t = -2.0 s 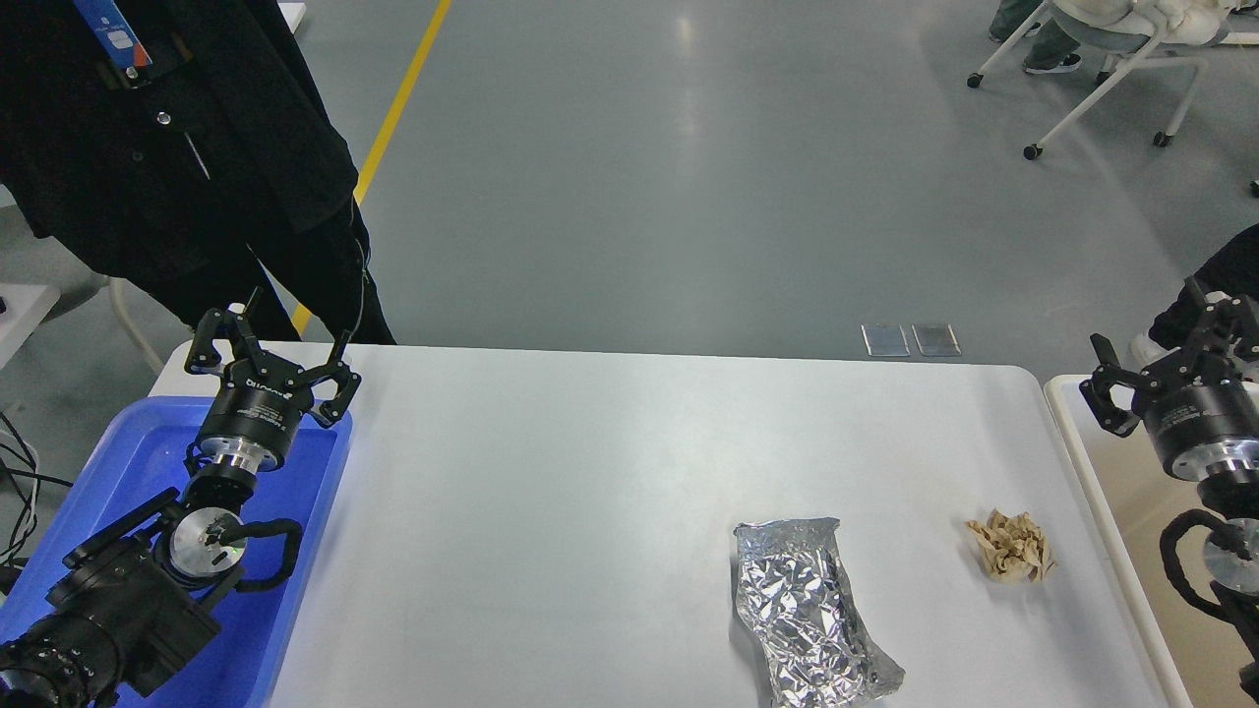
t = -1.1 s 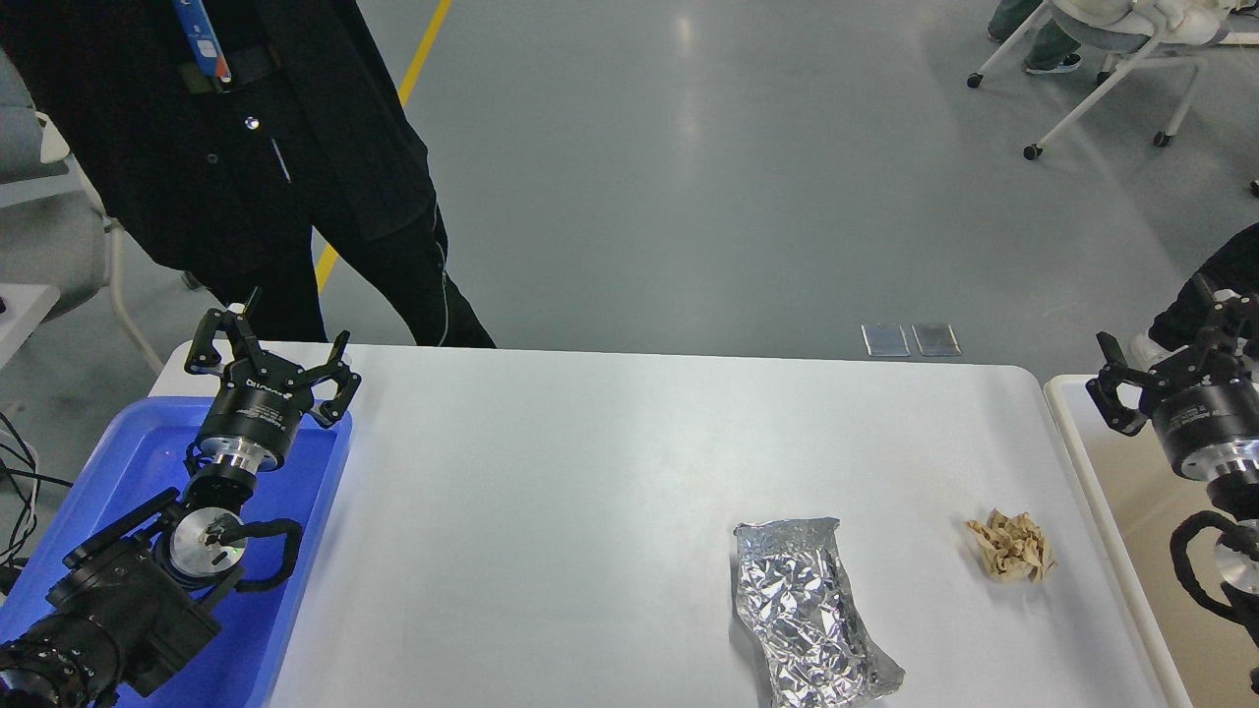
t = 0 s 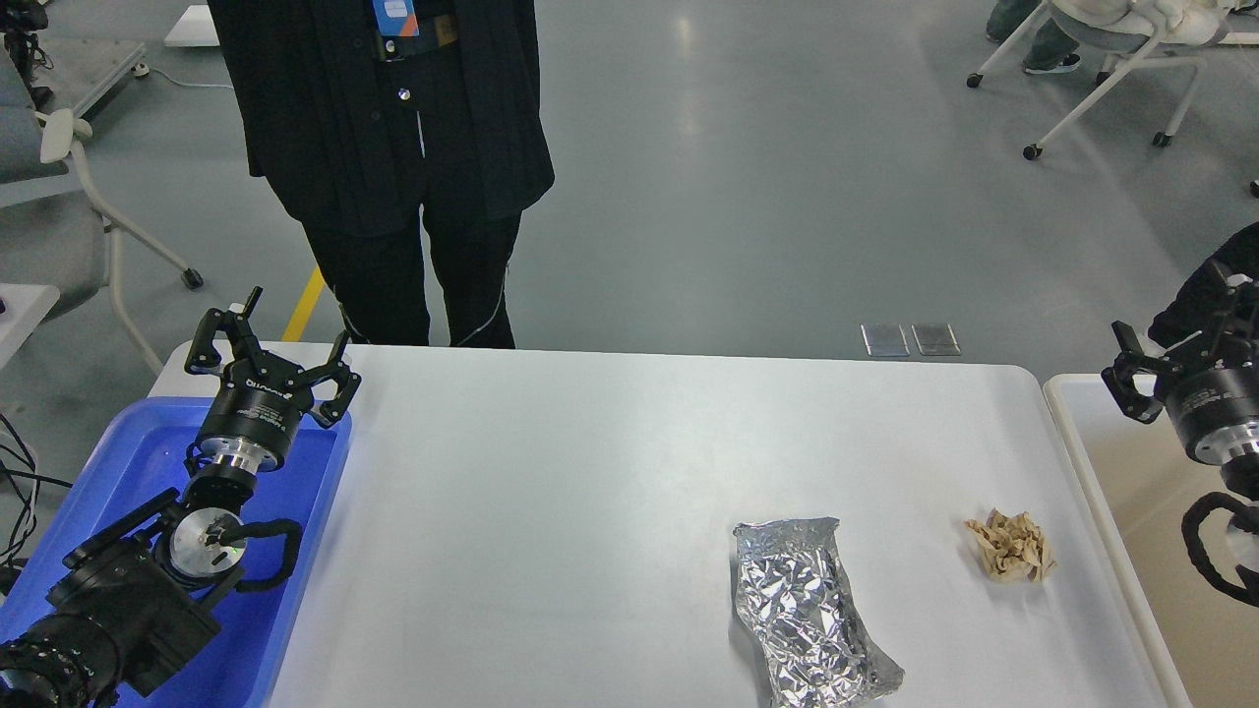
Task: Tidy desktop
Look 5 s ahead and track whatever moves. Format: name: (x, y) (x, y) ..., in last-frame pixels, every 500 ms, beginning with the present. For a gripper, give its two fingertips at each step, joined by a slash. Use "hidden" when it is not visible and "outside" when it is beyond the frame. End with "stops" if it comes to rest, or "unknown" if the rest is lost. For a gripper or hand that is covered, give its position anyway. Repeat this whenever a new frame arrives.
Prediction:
crumpled silver foil bag: (807, 618) (807, 618) (807, 618) (807, 618) (807, 618) (807, 618) (807, 618) (807, 618) (809, 618) (816, 606) (831, 557)
robot's right gripper: (1231, 257)/(1140, 313) (1108, 186)/(1077, 260) (967, 218)/(1011, 258) (886, 391)/(939, 399) (826, 538)/(876, 541) (811, 559)/(862, 559) (813, 575)/(864, 570) (807, 588)/(857, 580) (818, 606)/(859, 592) (836, 603)/(836, 603) (854, 539)/(854, 539)

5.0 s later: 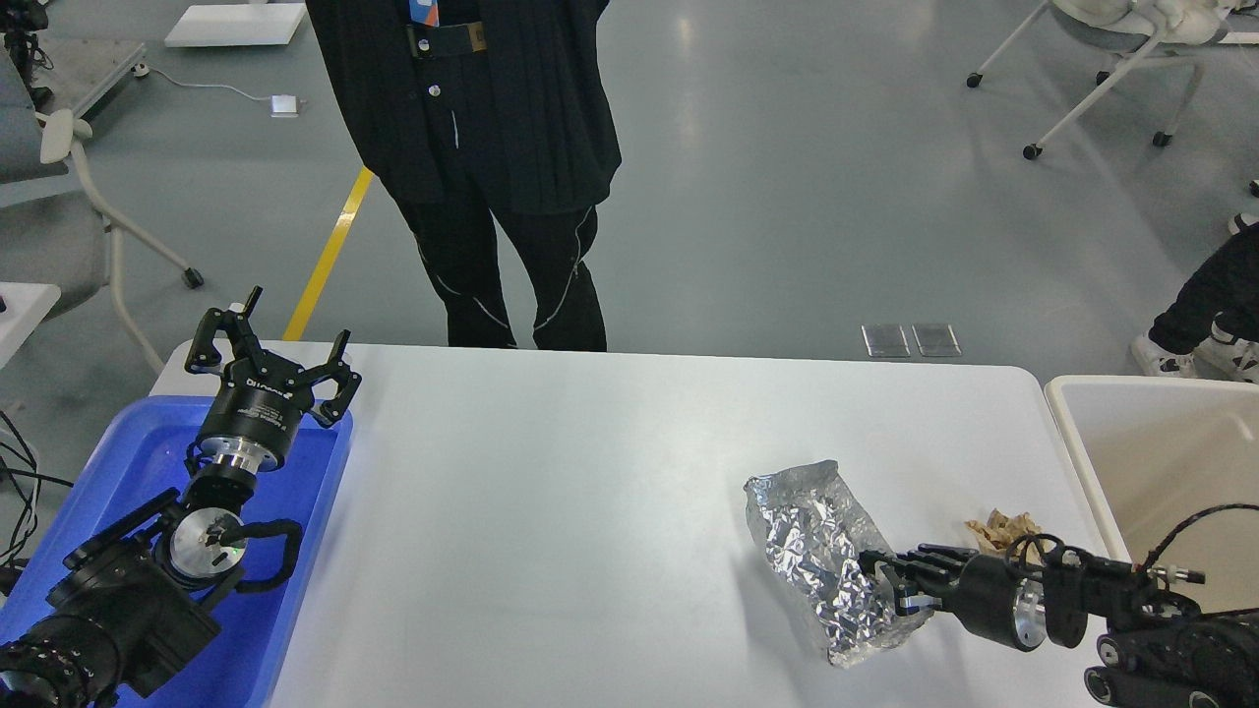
crumpled silver foil bag: (830, 561) (872, 449) (929, 313) (977, 208) (1198, 176) hidden (1251, 486) (1202, 559) hidden hidden hidden
robot's right gripper: (853, 542)/(853, 542) (873, 447)/(873, 447) (936, 323)/(936, 323) (1004, 222)/(1004, 222) (1238, 196)/(1238, 196) outside outside outside outside outside outside/(1199, 154)

